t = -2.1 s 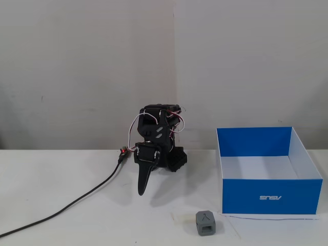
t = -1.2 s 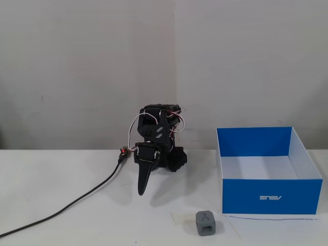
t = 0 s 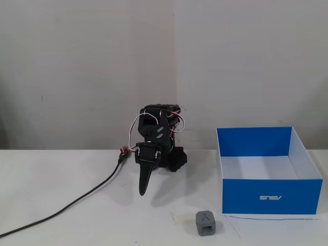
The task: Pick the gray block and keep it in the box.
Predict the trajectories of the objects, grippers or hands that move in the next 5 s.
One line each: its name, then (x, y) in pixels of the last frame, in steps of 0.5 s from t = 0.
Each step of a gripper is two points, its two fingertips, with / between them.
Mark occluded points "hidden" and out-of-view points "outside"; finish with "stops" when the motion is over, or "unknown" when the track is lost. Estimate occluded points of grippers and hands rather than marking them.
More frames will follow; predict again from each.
gripper: (145, 196)/(145, 196) (147, 196)/(147, 196) (153, 195)/(153, 195) (157, 189)/(157, 189) (170, 190)/(170, 190) (182, 190)/(182, 192) (189, 194)/(189, 199) (198, 203)/(199, 213) (206, 210)/(208, 224) (208, 217)/(210, 229) (206, 219)/(207, 227)

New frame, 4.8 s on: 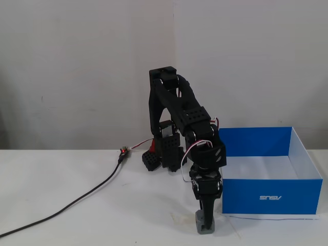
gray block: (205, 222) (202, 220) (208, 178) (232, 151) (243, 144) (254, 137) hidden hidden hidden hidden hidden
gripper: (208, 217)/(209, 225) (205, 216)/(206, 224) (210, 178)/(212, 182) (230, 150)/(237, 152) (245, 136)/(255, 136) (249, 135)/(260, 135) (249, 137)/(268, 137) (233, 151)/(237, 152) (195, 168)/(196, 169) (156, 180)/(155, 181) (148, 189)/(147, 190)

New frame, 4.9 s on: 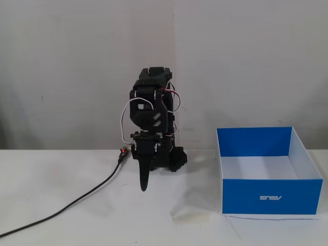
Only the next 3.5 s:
gripper: (148, 189)/(148, 189) (142, 192)/(142, 193) (144, 197)/(144, 197) (144, 200)/(144, 200) (147, 198)/(147, 198) stops

